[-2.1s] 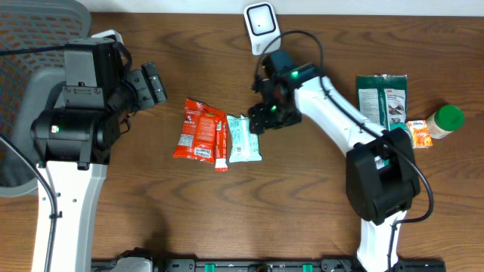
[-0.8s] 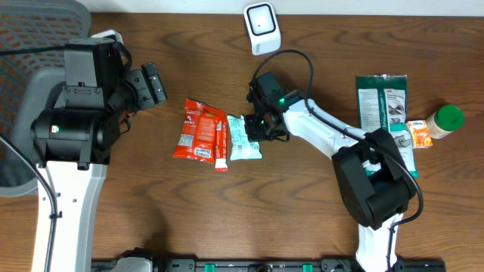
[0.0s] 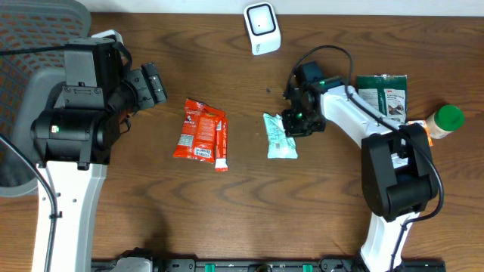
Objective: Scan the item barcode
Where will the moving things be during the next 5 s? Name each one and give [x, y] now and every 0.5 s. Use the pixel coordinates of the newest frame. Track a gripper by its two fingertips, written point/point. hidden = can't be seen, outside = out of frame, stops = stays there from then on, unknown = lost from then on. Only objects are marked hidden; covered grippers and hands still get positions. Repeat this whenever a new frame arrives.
pale mint packet: [281, 136] [284, 136] [284, 136] [283, 136] [283, 137] [283, 137] [283, 137] [283, 137] [283, 136] [283, 132] [284, 122]
robot's right gripper: [289, 133]/[290, 133] [291, 121]/[292, 121] [271, 145]/[273, 145] [276, 143]/[276, 143] [277, 148]/[277, 148] [272, 140]/[279, 138] [284, 124]/[301, 121] [282, 136]/[293, 135] [283, 137]/[290, 136] [288, 127]/[288, 127] [283, 116]/[283, 116]

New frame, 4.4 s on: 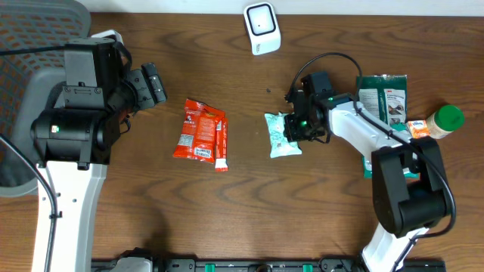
pale mint packet: [283, 134] [284, 124] [285, 114] [296, 79] hidden hidden [266, 6] stops
robot's right gripper: [287, 132]/[287, 132] [283, 113]/[283, 113] [284, 118]/[284, 118] [305, 76]/[305, 76] [285, 21]/[285, 21] outside outside [263, 8]/[263, 8] [261, 14]/[261, 14] [258, 2]/[258, 2] [273, 5]/[273, 5]

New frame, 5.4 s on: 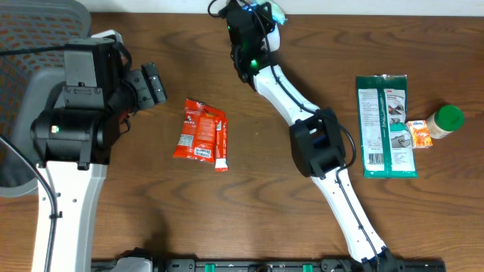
pale mint packet: [268, 9] [244, 6] [244, 8] [273, 31] [302, 55] [332, 79] [362, 110] [376, 127] stops
robot's right gripper: [267, 5]/[267, 5] [253, 12]/[253, 12] [253, 14]/[253, 14] [265, 6]/[265, 6] [297, 47]/[297, 47] [337, 76]/[337, 76] [365, 109]/[365, 109] [378, 129]/[381, 129] [379, 134]/[392, 134] [356, 118]/[385, 120] [301, 111]/[329, 117]

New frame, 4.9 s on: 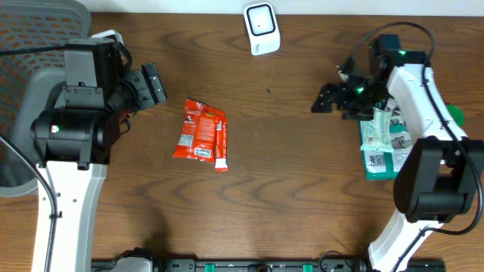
thin red stick sachet: [221, 144] [221, 144] [221, 144] [221, 144] [221, 144] [221, 144] [221, 144] [226, 143] [240, 141] [256, 137] [271, 134]
robot's right gripper: [311, 110]/[339, 117] [258, 127]/[286, 126] [229, 138]/[258, 132] [236, 135]/[258, 132] [227, 127]/[248, 126] [210, 137]/[231, 135] [217, 144]/[232, 142] [220, 146]/[233, 145] [247, 141]/[258, 140] [272, 135]/[283, 134] [278, 131]/[286, 129]

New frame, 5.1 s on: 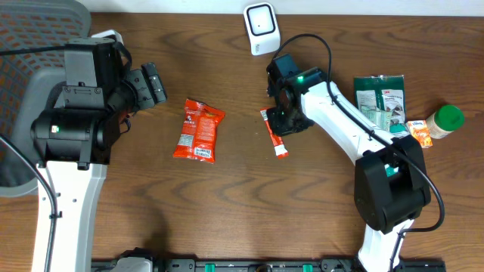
thin red stick sachet: [275, 133] [279, 129] [284, 124] [290, 120] [301, 115] [299, 127] [297, 128] [298, 129] stops
robot's right gripper: [279, 132]/[284, 131] [276, 142]/[285, 140] [278, 141]/[278, 141] [302, 125]/[302, 125] [307, 130]/[307, 130] [300, 140]/[300, 140] [290, 143]/[299, 139] [295, 127]/[316, 121] [308, 131]/[309, 131] [306, 141]/[306, 141] [303, 142]/[305, 142]

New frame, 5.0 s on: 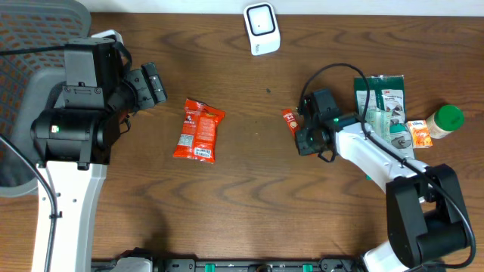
thin red stick sachet: [299, 133] [298, 133] [297, 133] [298, 133] [298, 133] [298, 133] [298, 133] [299, 133] [300, 135] [302, 134] [308, 90]
robot's right gripper: [303, 142]/[305, 142] [299, 139]/[299, 139] [295, 133]/[299, 132] [305, 146]/[306, 145] [305, 157]/[306, 157] [299, 139]/[317, 136] [295, 141]/[310, 137] [298, 143]/[304, 141] [299, 143]/[309, 141] [304, 148]/[306, 147] [312, 114]/[312, 114]

